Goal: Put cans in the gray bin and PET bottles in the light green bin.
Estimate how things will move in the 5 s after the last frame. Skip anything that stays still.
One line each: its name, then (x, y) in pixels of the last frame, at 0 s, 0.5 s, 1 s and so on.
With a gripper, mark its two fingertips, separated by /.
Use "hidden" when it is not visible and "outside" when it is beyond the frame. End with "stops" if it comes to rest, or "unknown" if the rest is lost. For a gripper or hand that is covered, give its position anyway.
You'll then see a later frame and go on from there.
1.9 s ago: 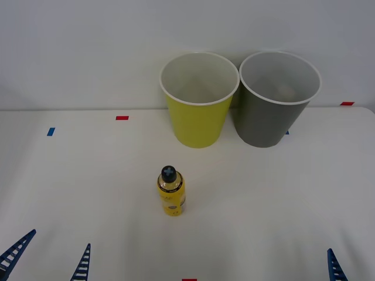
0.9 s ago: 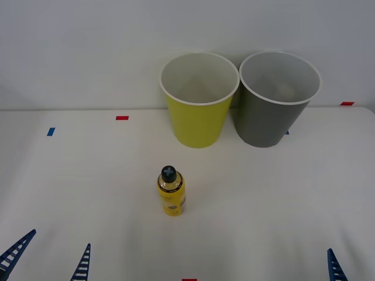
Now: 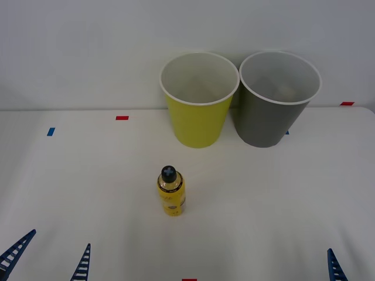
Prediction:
robot's left gripper: (86, 246)/(36, 233) (86, 246)/(36, 233) (86, 247)/(36, 232) (101, 253)/(58, 230) (121, 239)/(86, 213) (147, 232)/(117, 201) (162, 223)/(134, 191) (177, 216)/(148, 185) (188, 207)/(160, 176) (195, 200)/(167, 170) (193, 192)/(172, 169)

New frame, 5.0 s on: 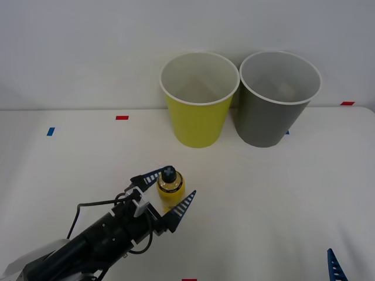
yellow PET bottle with black cap: (171, 191) (171, 192) (170, 192) (171, 185) (172, 169) (165, 154) (142, 130) (111, 93) (106, 57) (125, 27) (150, 6)
robot's left gripper: (193, 192)/(172, 169) (185, 184)/(179, 178) (184, 184)/(178, 177) (186, 178)/(180, 171) (188, 162)/(182, 155) (184, 149)/(178, 142) (162, 128)/(155, 121) (132, 89)/(125, 80) (129, 53)/(119, 45) (147, 16)/(138, 11) outside

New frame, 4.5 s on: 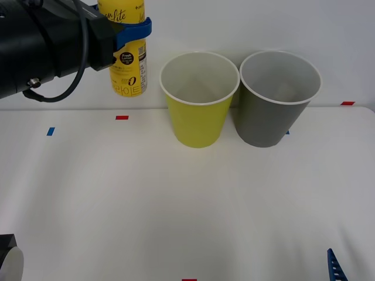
yellow PET bottle with black cap: (124, 28) (149, 8) (180, 6) (200, 7) (207, 15) (211, 24) (209, 56) (204, 100) (202, 115) stops
robot's left gripper: (146, 20)/(136, 15) outside outside outside outside outside (241, 4)/outside (240, 4)/outside (222, 3)/outside (185, 31)/(145, 11) (154, 57)/(113, 38)

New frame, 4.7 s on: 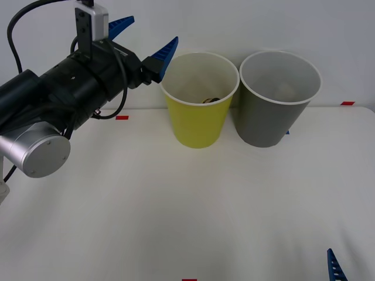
robot's left gripper: (174, 42)/(133, 23) (145, 61)/(102, 41) (127, 80)/(84, 62) (108, 118)/(62, 101) (94, 149)/(47, 135) (84, 184)/(34, 169) (79, 221)/(27, 208) (69, 254)/(15, 244) (68, 264)/(13, 254) stops

